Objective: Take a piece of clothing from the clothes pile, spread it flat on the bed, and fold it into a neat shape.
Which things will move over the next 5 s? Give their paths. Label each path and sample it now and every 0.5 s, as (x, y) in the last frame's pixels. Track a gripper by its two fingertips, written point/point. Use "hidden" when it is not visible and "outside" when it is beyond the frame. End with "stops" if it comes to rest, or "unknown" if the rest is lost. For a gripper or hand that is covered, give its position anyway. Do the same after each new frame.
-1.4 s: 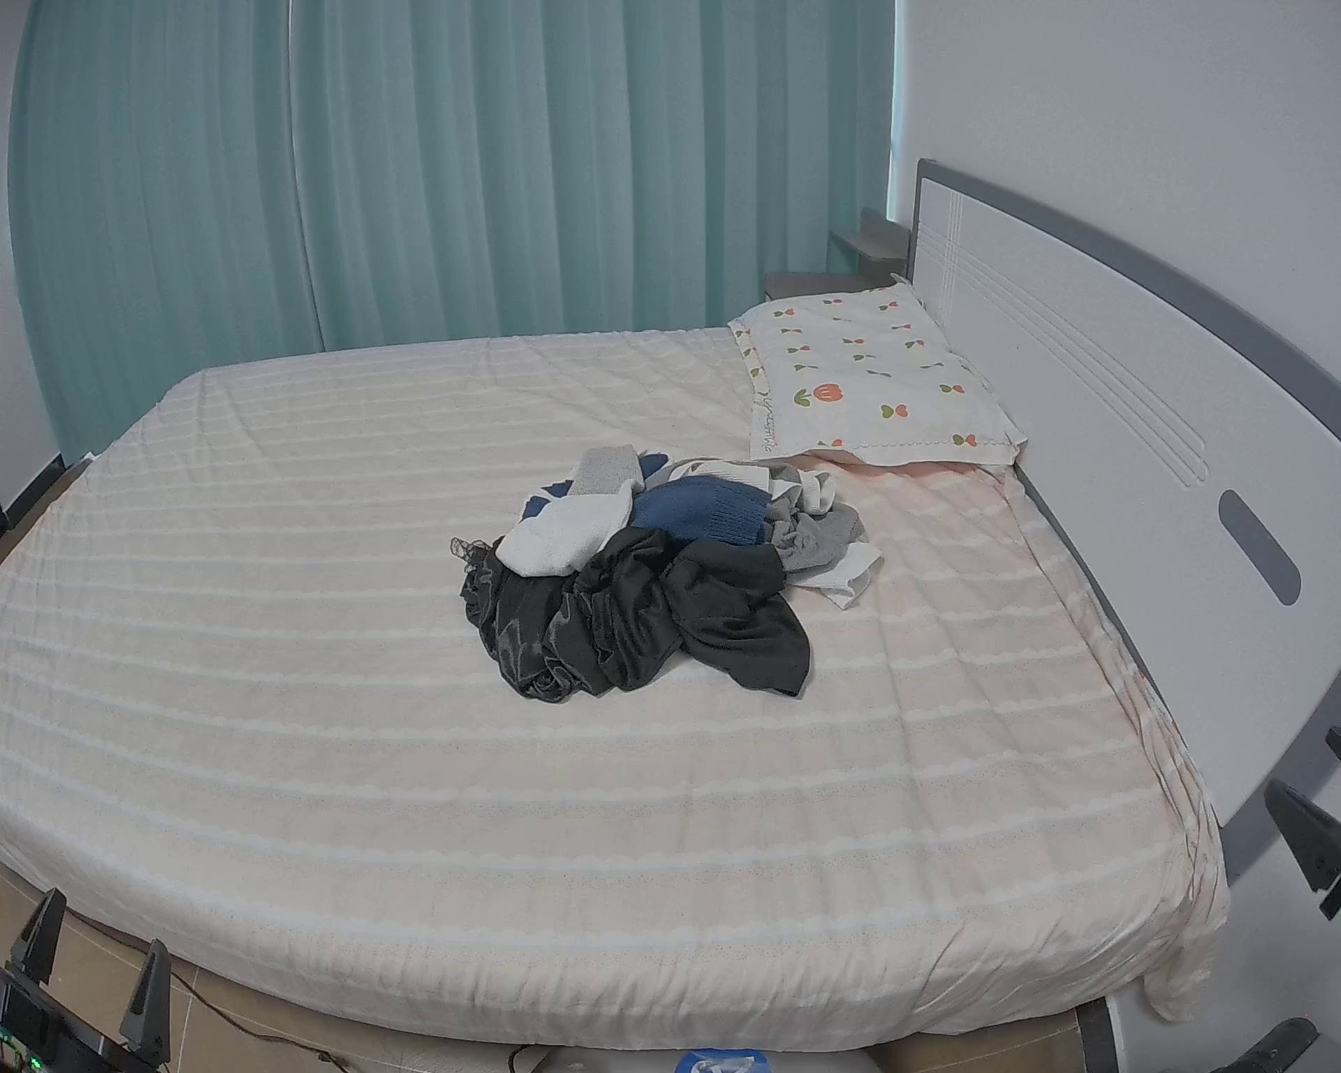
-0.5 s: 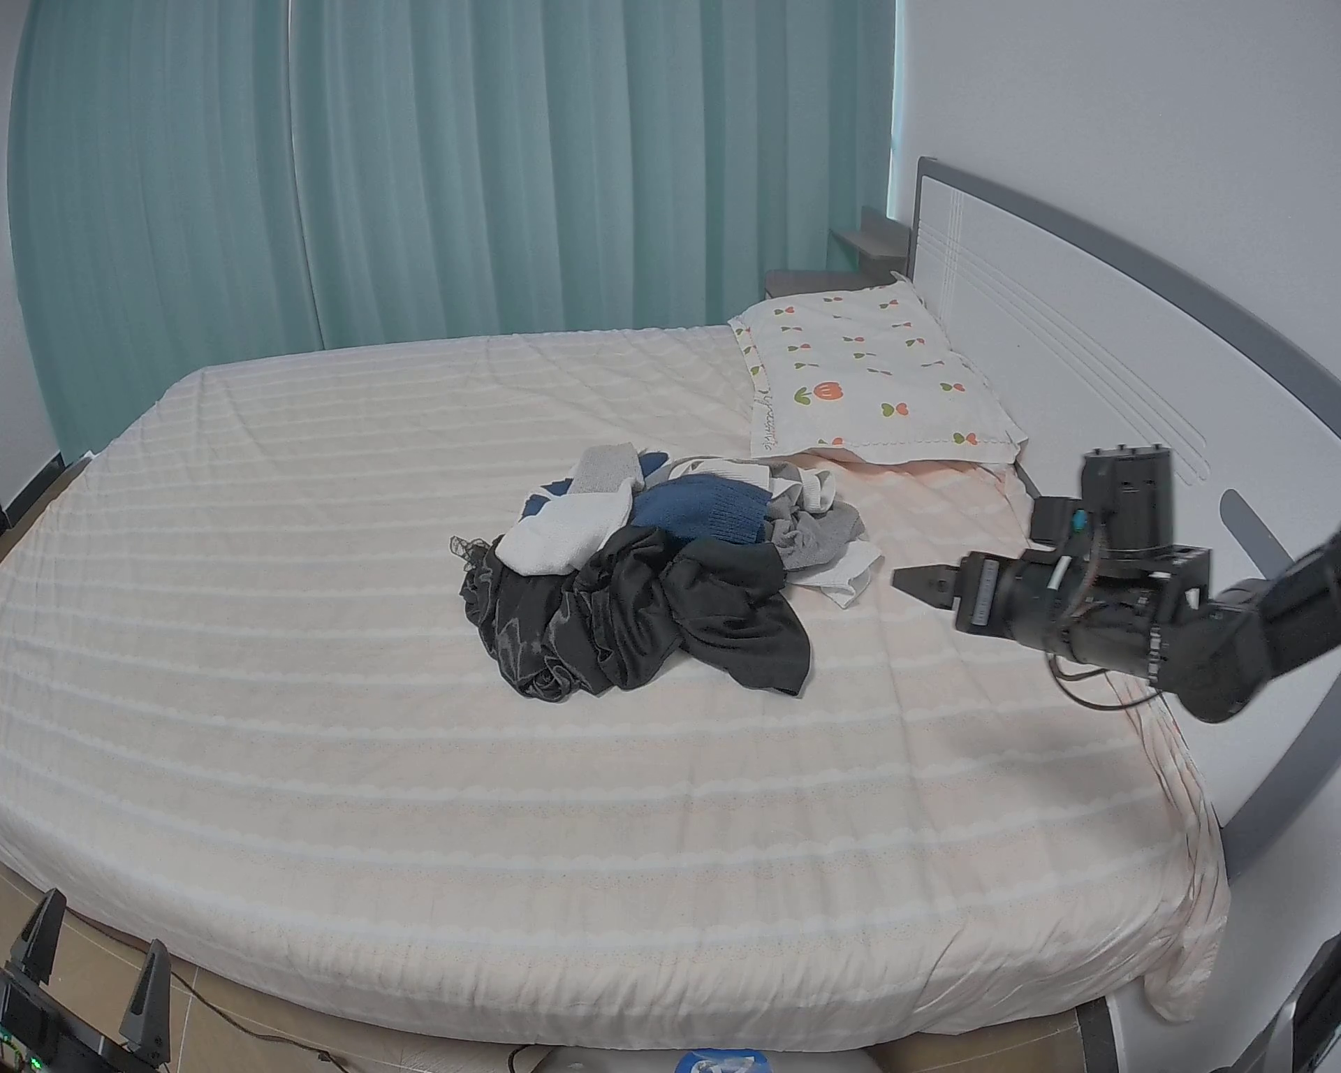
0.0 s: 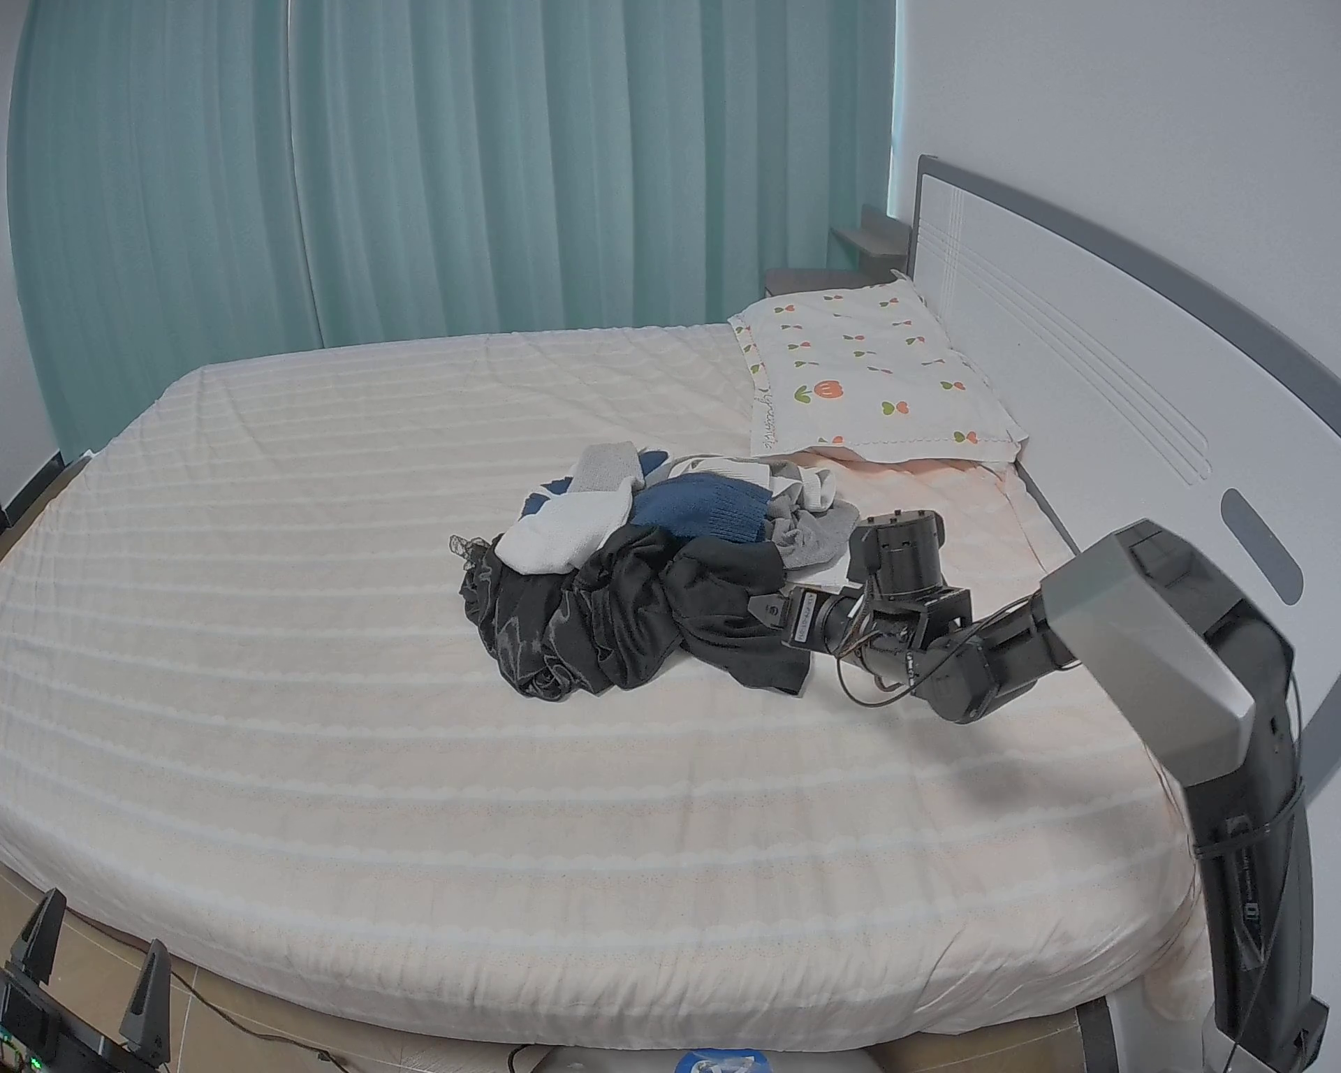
black T-shirt: (687, 608) (687, 608) (687, 608) (694, 612) (717, 634) (746, 671) (775, 706) stops
robot's left gripper: (61, 893)/(158, 943) (61, 893)/(158, 943) (61, 893)/(158, 943) (61, 893)/(158, 943) (61, 893)/(158, 944) (61, 891)/(162, 947) (61, 888)/(165, 949) (49, 827)/(145, 889) (192, 785)/(292, 830) (400, 723)/(505, 699) (576, 709)/(666, 670)
robot's right gripper: (760, 596)/(841, 614) (744, 629)/(818, 651) (760, 651)/(775, 655) (779, 651)/(783, 653) (830, 713)/(834, 715) (936, 820)/(940, 821) (1032, 814)/(1035, 815) (1027, 795)/(1030, 796) (1008, 787)/(1012, 788) (1023, 764)/(1026, 766) (1046, 737)/(1049, 740)

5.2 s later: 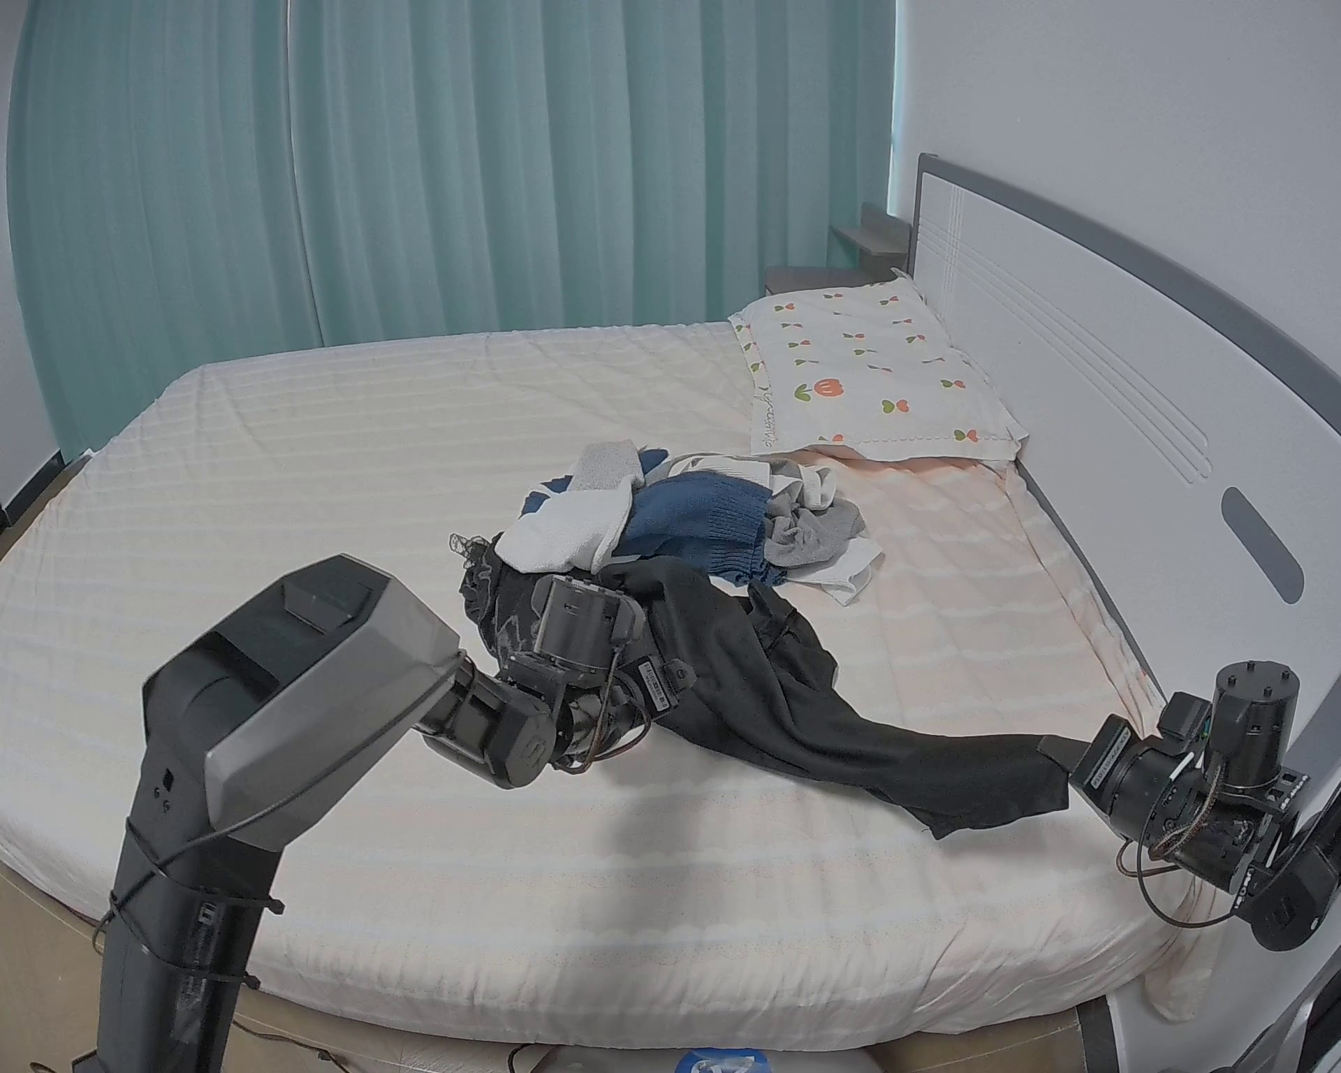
black T-shirt: (780, 702) (779, 698) (778, 694) (779, 670) (739, 632) (715, 645) (697, 672) (679, 698) (675, 703) (671, 707) (680, 715)
robot's left gripper: (603, 714)/(687, 674) (622, 712)/(689, 668) (627, 688)/(631, 685) (587, 658)/(592, 654) (492, 591)/(497, 585) (464, 622)/(468, 616) (461, 657)/(464, 651) (454, 655)/(457, 649) (424, 628)/(427, 621) (412, 626)/(415, 619) (397, 611)/(400, 603)
robot's right gripper: (1048, 737)/(1051, 740) (1047, 735)/(1050, 739) (1050, 729)/(1052, 733) (1045, 660)/(1048, 663) (966, 443)/(969, 447) (868, 554)/(871, 557) (869, 620)/(873, 623) (873, 633)/(877, 635) (865, 618)/(869, 620) (861, 603)/(866, 606) (850, 587)/(854, 589)

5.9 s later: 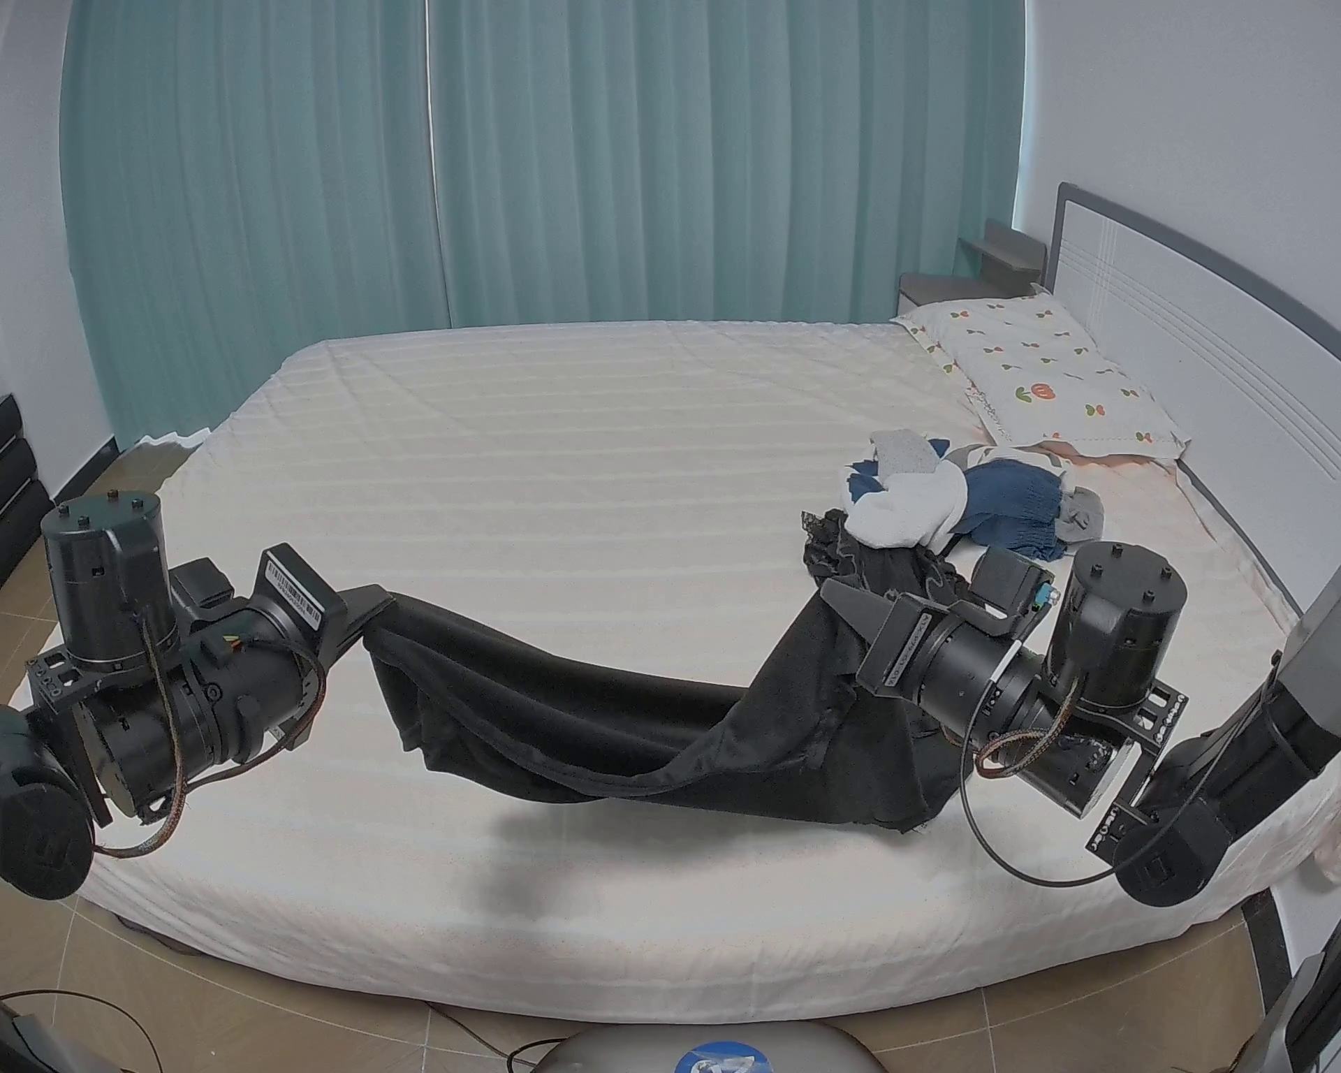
black T-shirt: (700, 729) (698, 732) (696, 738) (700, 761) (698, 775) (700, 777) (688, 662) (677, 547) (711, 582) (709, 673) (708, 751)
robot's left gripper: (387, 604)/(390, 597) (389, 611)/(392, 604) (394, 616)/(397, 610) (403, 630)/(406, 624) (402, 629)/(405, 622) (400, 657)/(403, 650) (346, 568)/(349, 561) (284, 346)/(287, 336) (378, 422)/(381, 414) (445, 478)/(448, 472) (474, 543)/(481, 531)
robot's right gripper: (836, 579)/(840, 581) (829, 583)/(834, 585) (832, 588)/(836, 590) (838, 588)/(842, 590) (856, 577)/(860, 579) (877, 614)/(881, 615) (962, 476)/(965, 479) (1087, 82)/(1089, 89) (976, 147)/(979, 152) (917, 286)/(920, 290) (885, 415)/(893, 422)

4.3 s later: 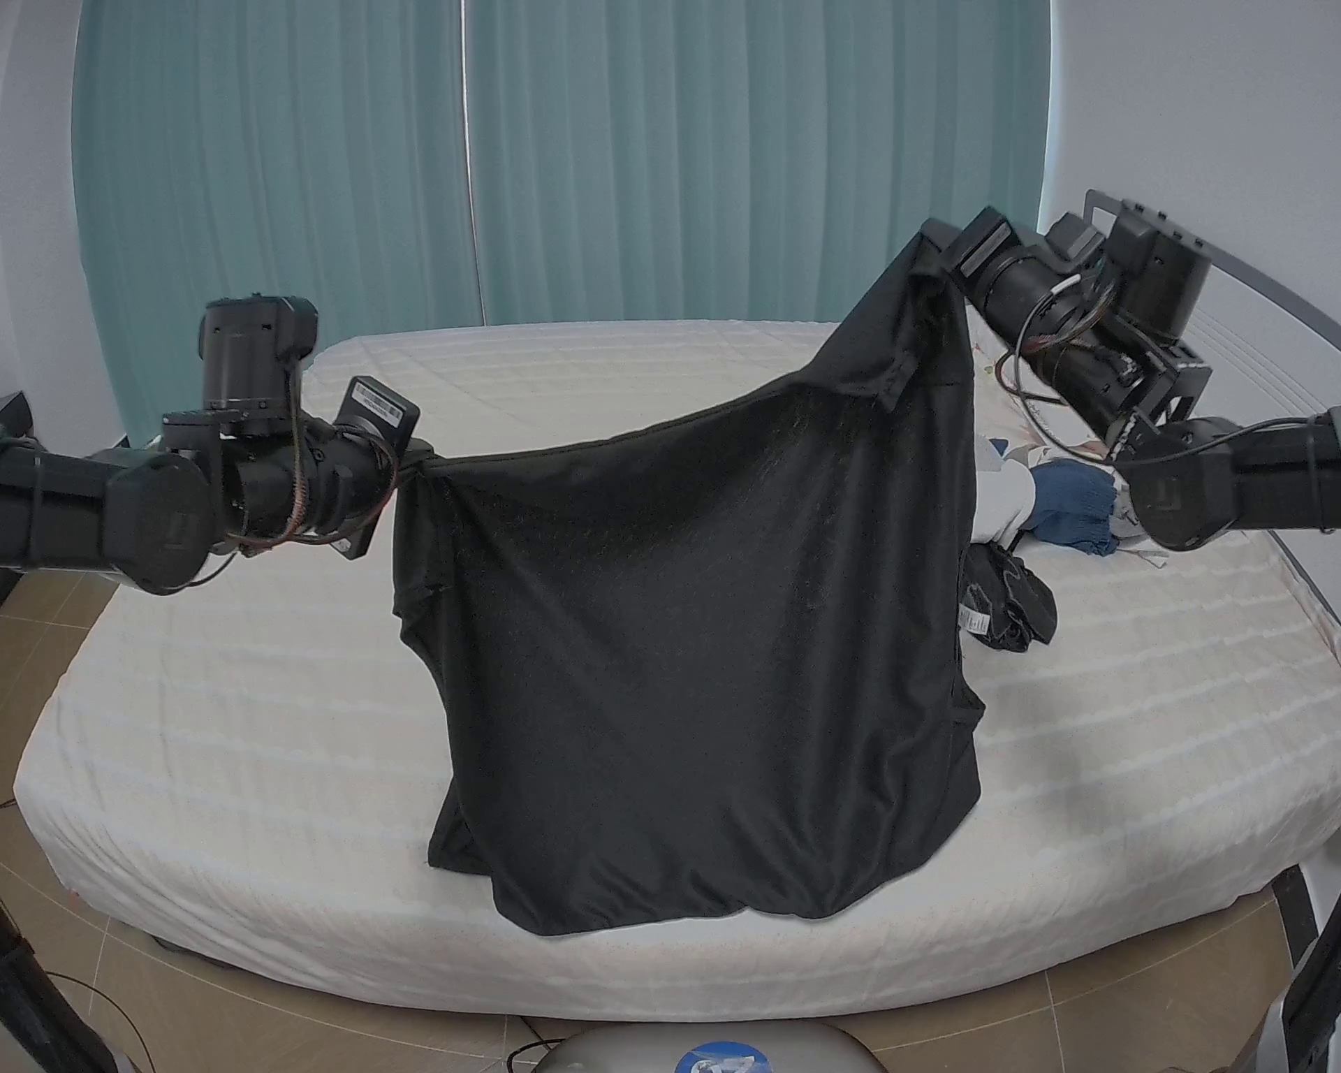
black T-shirt: (708, 637) (710, 727) (703, 787) (702, 796) (701, 786) (700, 754) (700, 750) (700, 750) (695, 750) (690, 750) (678, 735)
robot's left gripper: (426, 460)/(429, 453) (465, 514)/(467, 509) (461, 607)/(504, 528) (455, 663)/(502, 585) (429, 773)/(484, 696) (416, 865)/(479, 796) (407, 884)/(476, 824) (440, 856)/(445, 851) (395, 830)/(398, 827) (373, 830)/(377, 827) (371, 769)/(374, 764)
robot's right gripper: (932, 225)/(936, 230) (899, 367)/(902, 370) (849, 467)/(913, 509) (886, 590)/(955, 623) (924, 708)/(995, 737) (939, 792)/(1008, 822) (925, 792)/(993, 823) (916, 814)/(986, 841) (909, 807)/(978, 835) (906, 791)/(953, 811) (915, 702)/(919, 704)

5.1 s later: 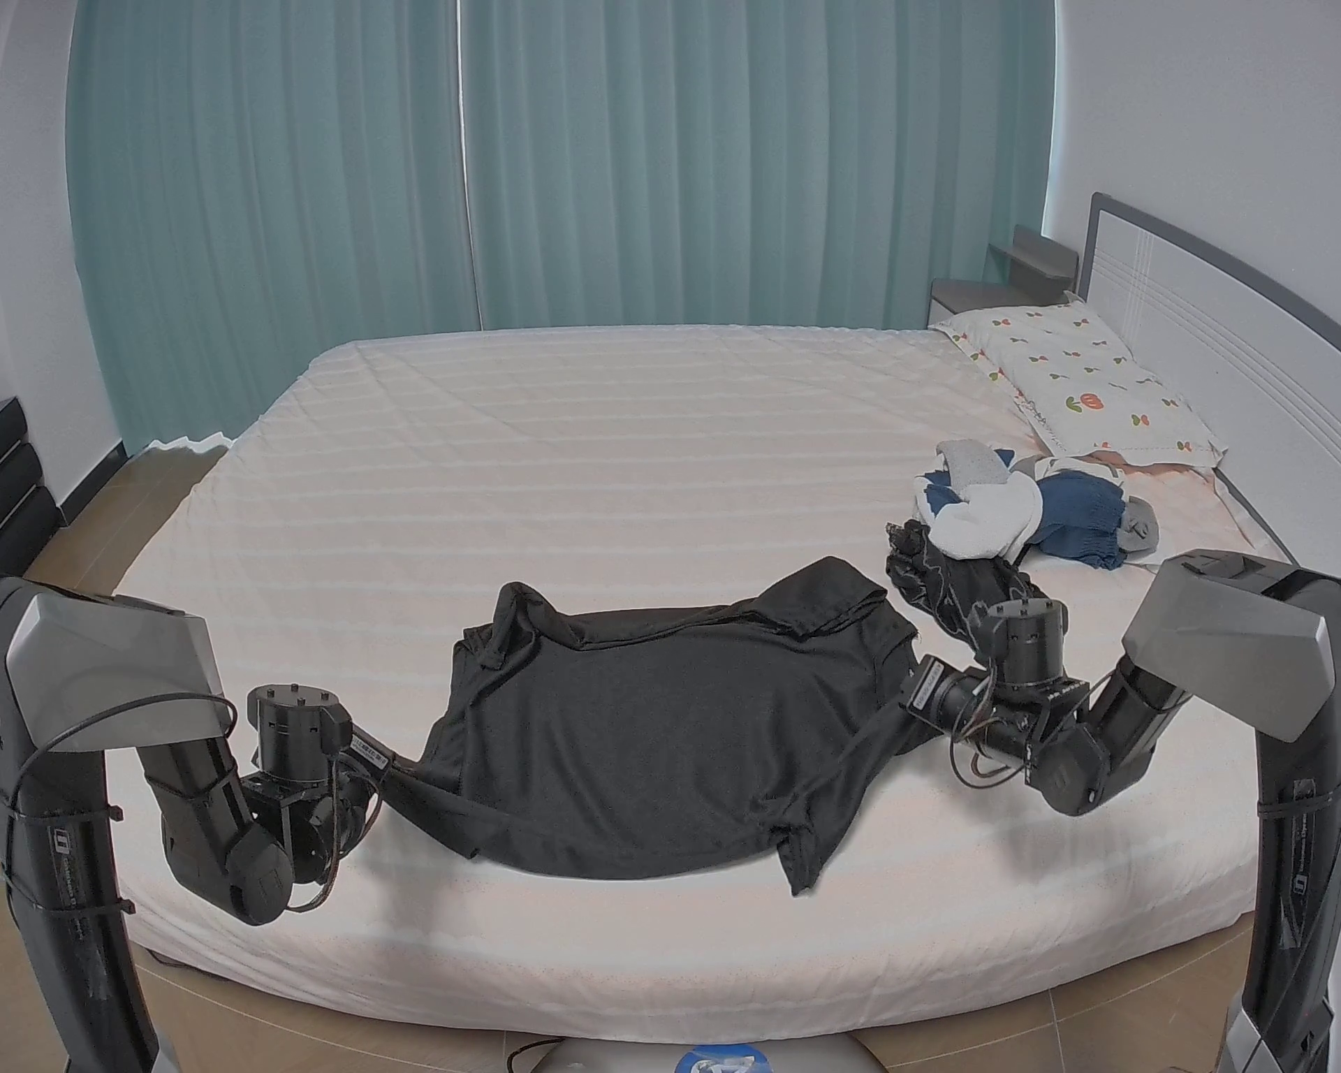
black T-shirt: (675, 731) (669, 713) (669, 706) (670, 706) (670, 706) (670, 706) (670, 707) (677, 719) (695, 746) (712, 773) (706, 781)
robot's left gripper: (366, 760)/(369, 756) (340, 745)/(342, 741) (331, 749)/(333, 745) (330, 752)/(332, 747) (331, 754)/(333, 750) (332, 755)/(333, 751) (332, 756)/(333, 751) (336, 770)/(338, 766) (351, 806)/(354, 804) (361, 896)/(366, 894) (329, 915)/(400, 903)
robot's right gripper: (910, 681)/(914, 683) (866, 640)/(890, 655) (860, 679)/(924, 713) (833, 737)/(882, 754) (851, 744)/(855, 746) (781, 735)/(859, 756) (783, 755)/(856, 775) (847, 772)/(851, 773) (940, 810)/(945, 811) (1008, 882)/(1013, 881) (964, 873)/(1046, 866)

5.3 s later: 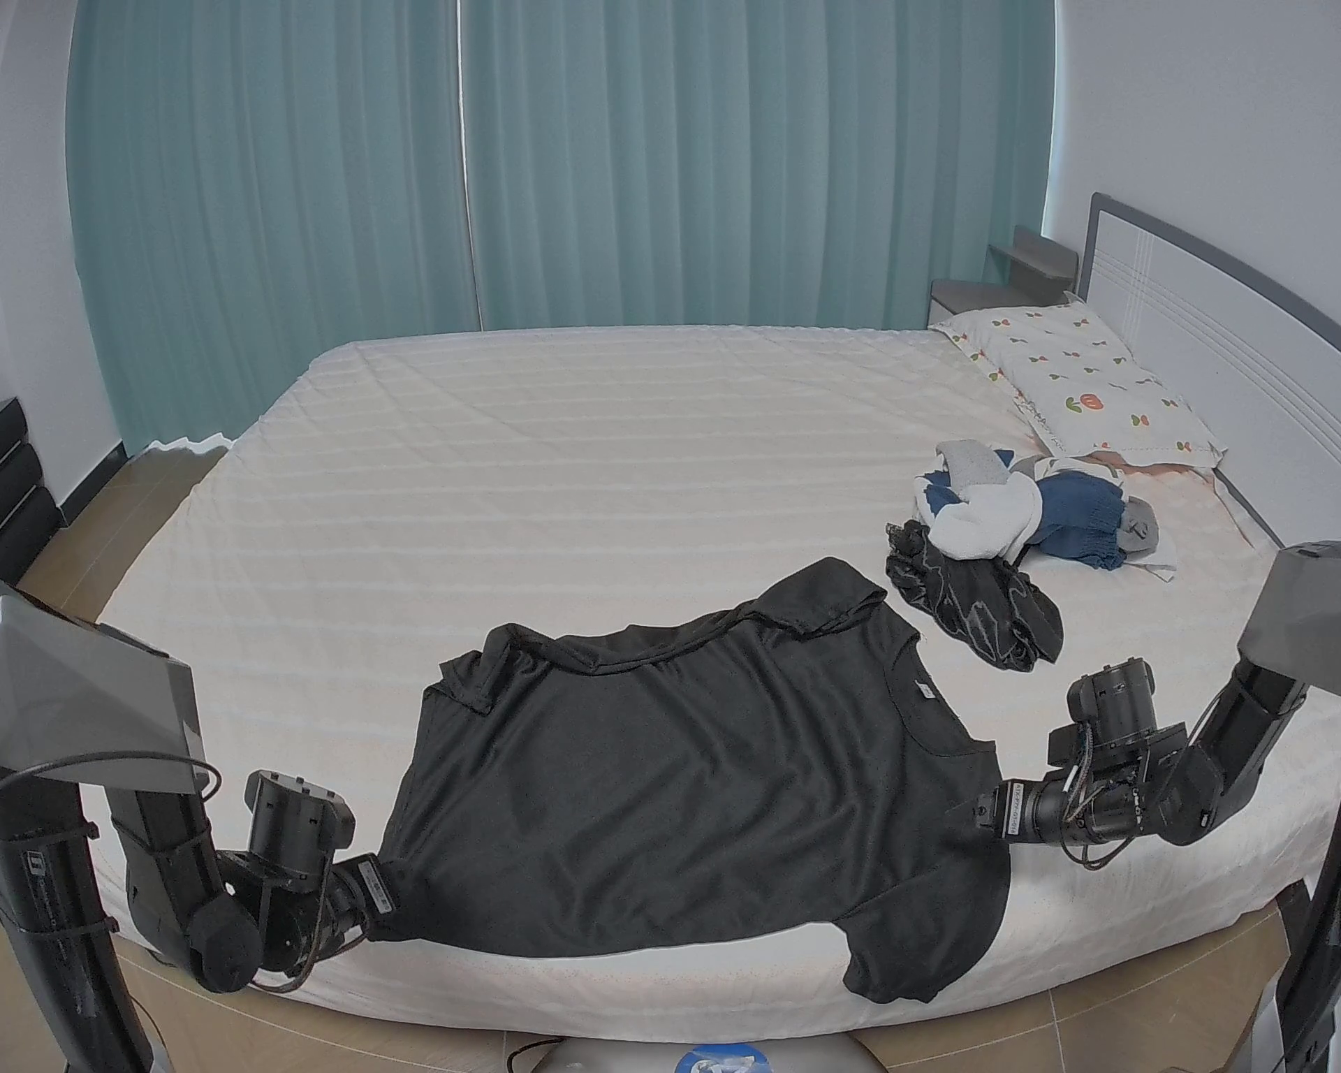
black T-shirt: (702, 786) (702, 786) (709, 784) (712, 787) (711, 799) (709, 813) (708, 823) (706, 821) (694, 805) stops
robot's left gripper: (318, 894)/(405, 867) (337, 858)/(410, 812) (336, 860)/(407, 813) (337, 851)/(405, 798) (343, 817)/(408, 761) (396, 745)/(461, 688) (447, 741)/(511, 693) (451, 677)/(454, 674) (399, 594)/(402, 591) (386, 608)/(388, 604) (354, 656)/(402, 598)
robot's right gripper: (951, 813)/(1027, 820) (943, 805)/(1010, 822) (1011, 808)/(1015, 809) (1006, 793)/(1071, 822) (992, 780)/(1060, 809) (979, 783)/(1048, 812) (973, 795)/(1042, 823) (972, 796)/(1042, 824) (970, 797)/(1040, 825) (966, 799)/(1036, 827) (958, 766)/(1027, 795)

